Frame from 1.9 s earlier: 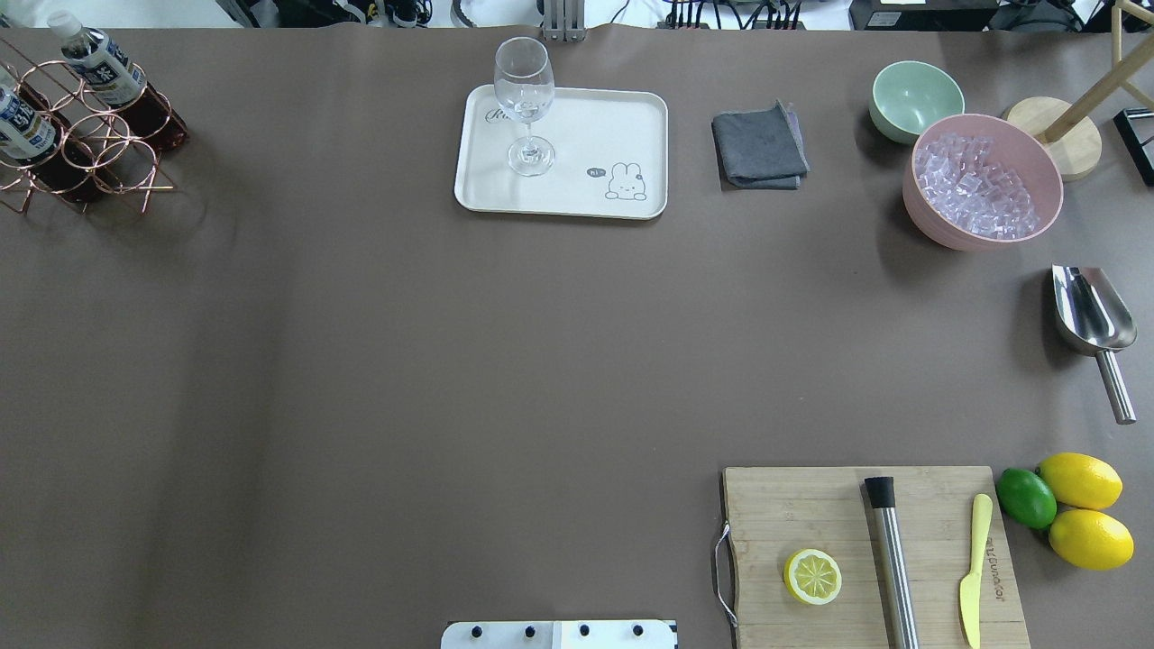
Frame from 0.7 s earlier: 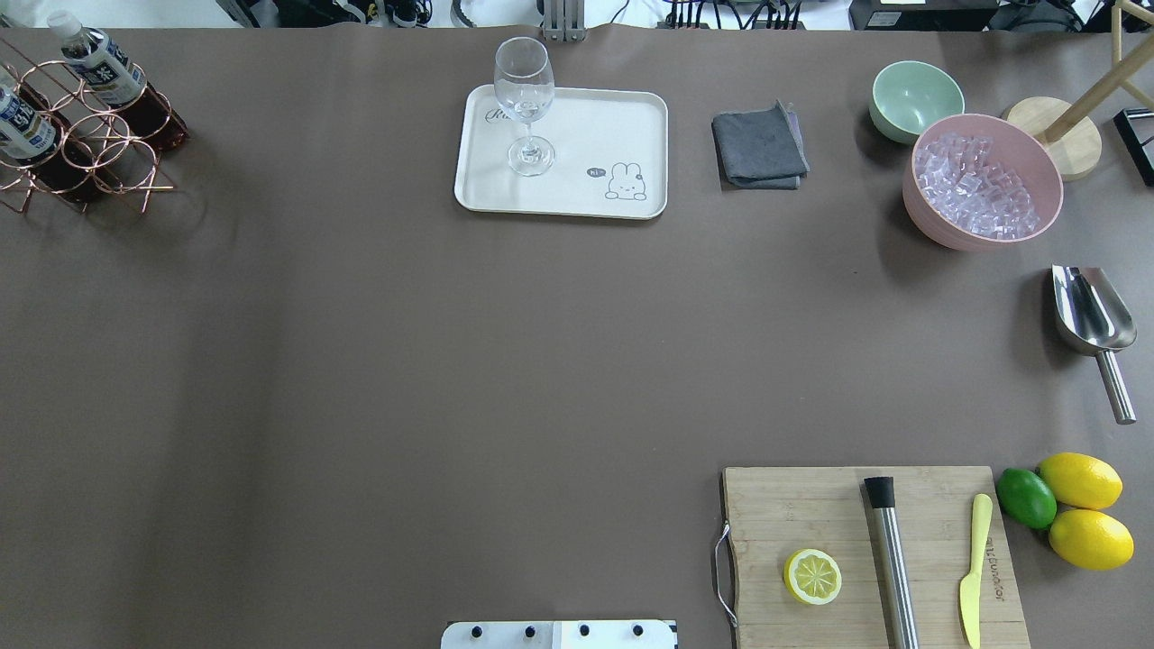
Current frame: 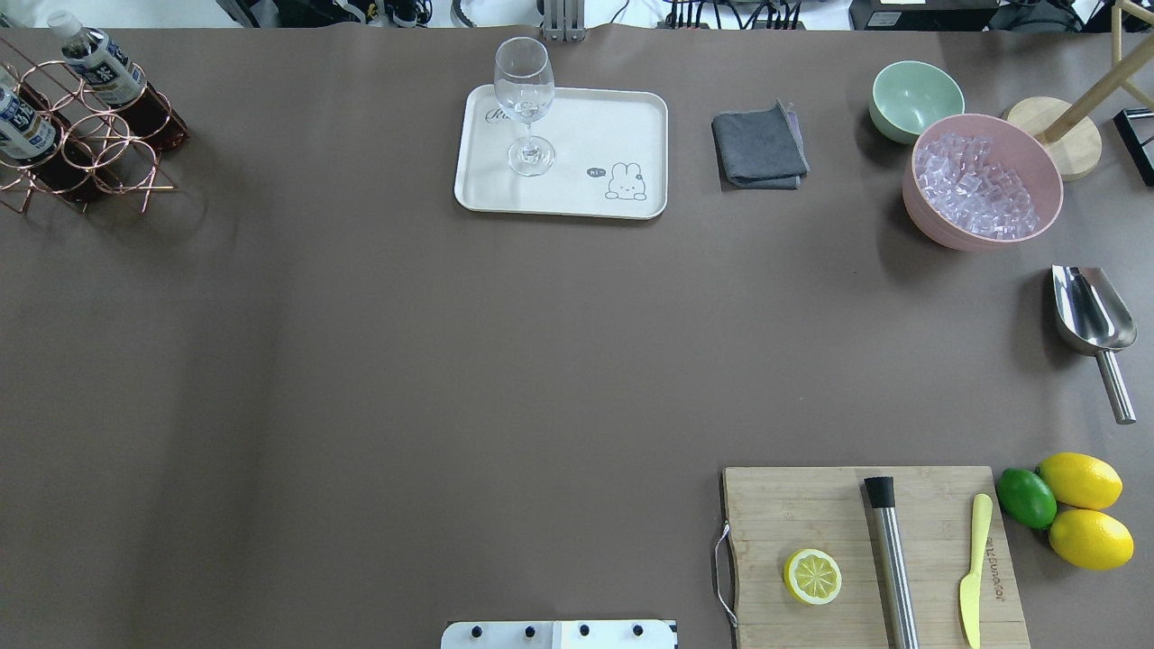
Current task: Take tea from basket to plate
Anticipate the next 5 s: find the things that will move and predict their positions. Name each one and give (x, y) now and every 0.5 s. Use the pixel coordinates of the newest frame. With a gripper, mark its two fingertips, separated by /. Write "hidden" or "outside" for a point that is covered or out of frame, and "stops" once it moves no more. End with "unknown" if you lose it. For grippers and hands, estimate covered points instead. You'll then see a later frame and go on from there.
copper wire basket: (69, 130) (69, 130) (69, 130) (69, 130) (69, 130) (69, 130) (69, 130) (64, 128) (58, 125) (39, 123) (90, 208)
tea bottle with white cap: (123, 87) (123, 87) (123, 87) (123, 87) (123, 87) (123, 87) (123, 87) (118, 84) (112, 79) (92, 74) (164, 152)
tea bottle with white cap: (36, 139) (36, 139) (36, 139) (36, 139) (36, 139) (36, 139) (36, 139) (31, 138) (24, 136) (9, 135) (53, 213)
robot's right gripper: outside outside outside outside outside outside outside outside (1138, 235)/outside (1030, 245)/(1051, 208) (959, 220)/(966, 167)

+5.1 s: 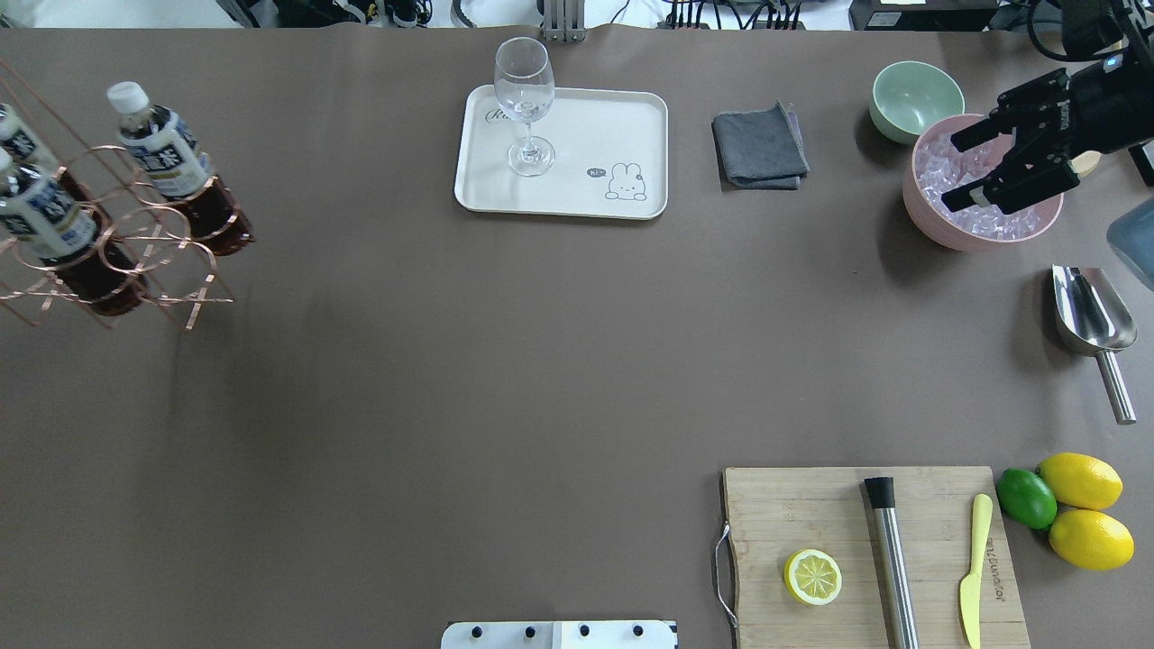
copper wire basket: (105, 231) (287, 257) (406, 304) (530, 318) (512, 326) (528, 327) (530, 339) stops
tea bottle with white cap: (184, 173) (375, 202) (491, 246) (606, 264) (591, 280) (604, 281) (595, 285) stops
tea bottle with white cap: (65, 234) (271, 270) (399, 317) (516, 343) (507, 355) (521, 354) (524, 370) (523, 370) stops
tea bottle with white cap: (31, 159) (224, 193) (334, 247) (455, 275) (435, 287) (452, 287) (445, 308) stops
robot's left gripper: outside (236, 157)/(236, 132) (447, 211)/(446, 187) (512, 249)/(510, 225) (519, 256)/(517, 232) (523, 267)/(522, 244) (519, 271)/(518, 248) (515, 269)/(515, 245) (512, 270)/(511, 247) (511, 271)/(510, 248) (495, 267)/(494, 244)
robot's right gripper: (942, 204)/(949, 149) (875, 188)/(882, 123) (830, 203)/(839, 134) (780, 239)/(788, 164) (760, 233)/(770, 157) (756, 236)/(765, 160) (750, 242)/(759, 166) (716, 262)/(723, 186) (637, 287)/(647, 214) (595, 280)/(609, 210) (572, 290)/(588, 220)

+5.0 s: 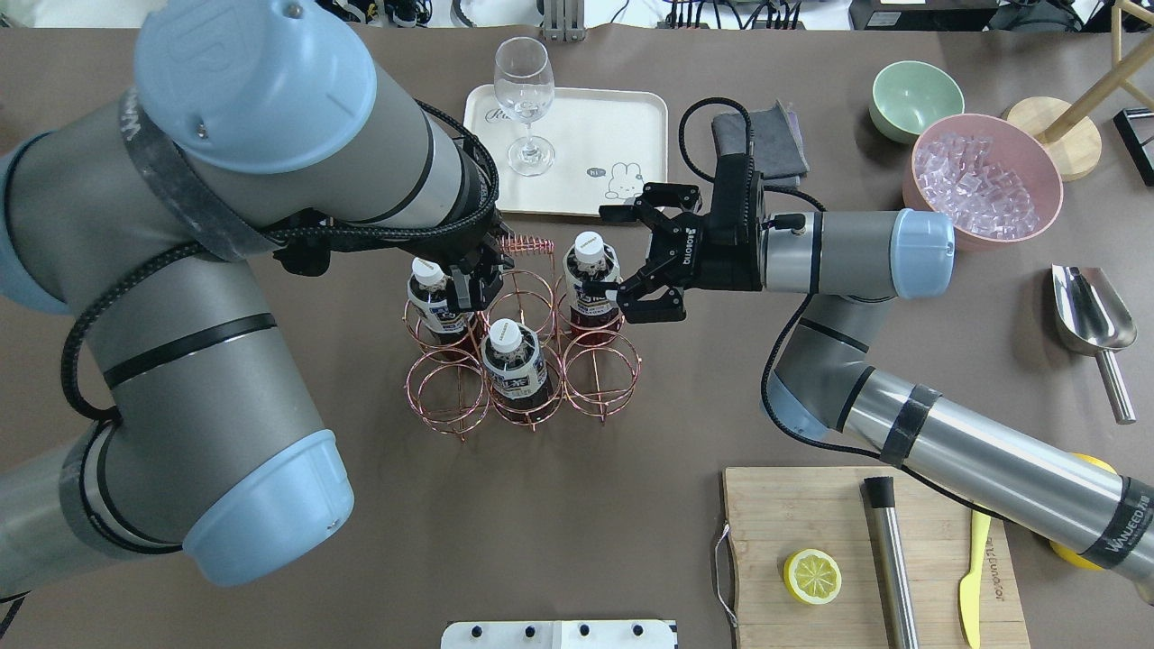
copper wire basket: (523, 337) (501, 341) (496, 337) (501, 340) (509, 336) (516, 332) (522, 329) (512, 318) (464, 282) (351, 227) (191, 157)
tea bottle with white cap: (591, 288) (579, 294) (573, 288) (576, 288) (579, 277) (583, 265) (595, 188) (641, 73) (689, 8) (703, 11) (664, 59)
tea bottle with white cap: (516, 370) (493, 366) (488, 360) (492, 363) (500, 359) (509, 355) (514, 356) (501, 345) (448, 306) (329, 245) (157, 171)
tea bottle with white cap: (440, 306) (428, 294) (420, 288) (426, 292) (435, 290) (444, 289) (451, 292) (439, 277) (389, 234) (280, 172) (125, 114)
robot's left gripper: (496, 267)/(495, 244) (475, 259)/(474, 235) (471, 257)/(469, 233) (473, 259)/(471, 235) (474, 261)/(473, 237) (478, 266)/(477, 243) (479, 267)/(477, 244) (429, 210)/(428, 185) (275, 132)/(277, 108) (11, 4)/outside outside
robot's right gripper: (573, 289)/(589, 219) (560, 290)/(576, 221) (545, 283)/(560, 223) (531, 270)/(541, 232) (534, 253)/(541, 228) (541, 192)/(549, 165) (558, 76)/(571, 50) outside outside outside (605, 35)/(625, 22)

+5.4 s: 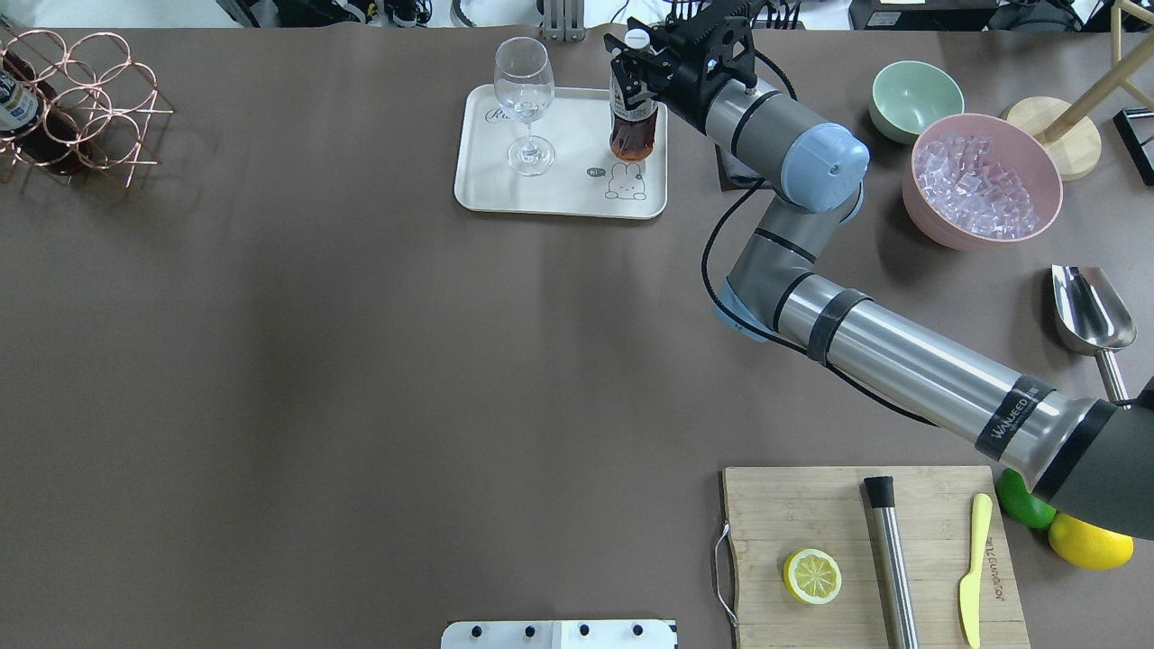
tea bottle with white cap: (633, 97) (622, 113) (620, 119) stops
robot's right gripper: (600, 46)/(620, 32) (595, 55)/(615, 42) (593, 63)/(613, 50) (593, 70)/(612, 57) (590, 74)/(619, 55) (595, 57)/(650, 19) outside (750, 46)/(794, 13) (853, 161)/(900, 151) (983, 238)/(1036, 252) (1123, 308)/outside

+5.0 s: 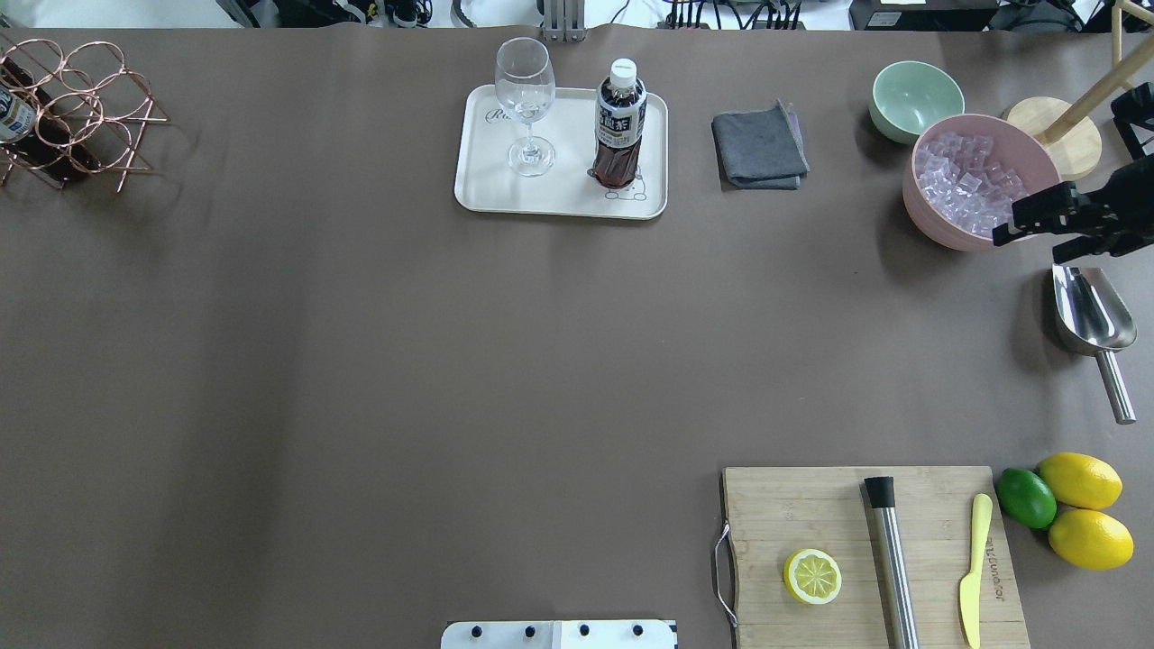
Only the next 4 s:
robot's right gripper: (1117, 305)/outside outside outside outside stops

